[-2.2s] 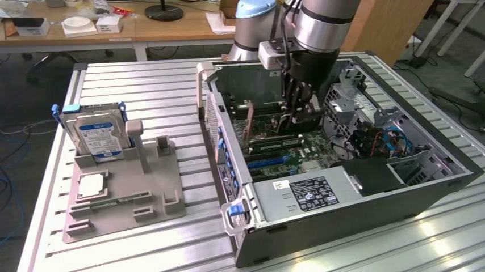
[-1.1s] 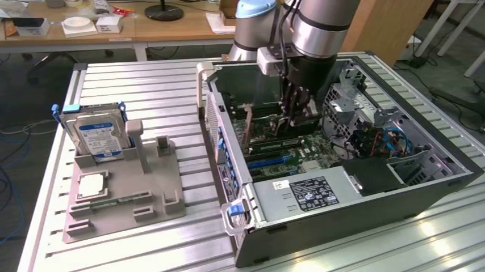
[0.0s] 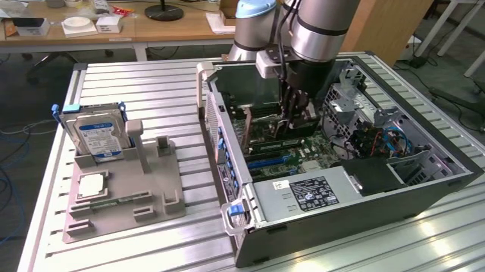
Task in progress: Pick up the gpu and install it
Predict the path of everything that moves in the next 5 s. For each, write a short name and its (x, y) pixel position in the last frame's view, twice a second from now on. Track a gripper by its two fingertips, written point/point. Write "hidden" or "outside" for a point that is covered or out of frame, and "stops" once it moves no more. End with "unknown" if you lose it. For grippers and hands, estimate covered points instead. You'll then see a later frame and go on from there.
graphics card: (280, 130) (279, 131) (278, 132) (278, 133) (277, 134) (277, 136) (276, 138) (276, 140) (275, 141) stops
gripper: (285, 129)/(288, 135) (285, 130)/(287, 136) (283, 131)/(286, 137) (281, 133)/(284, 138) (281, 134)/(283, 140) (281, 136)/(283, 142) (281, 138)/(284, 144) (280, 140)/(283, 146) (279, 142)/(281, 147) (278, 143)/(280, 149) (277, 145)/(279, 151)

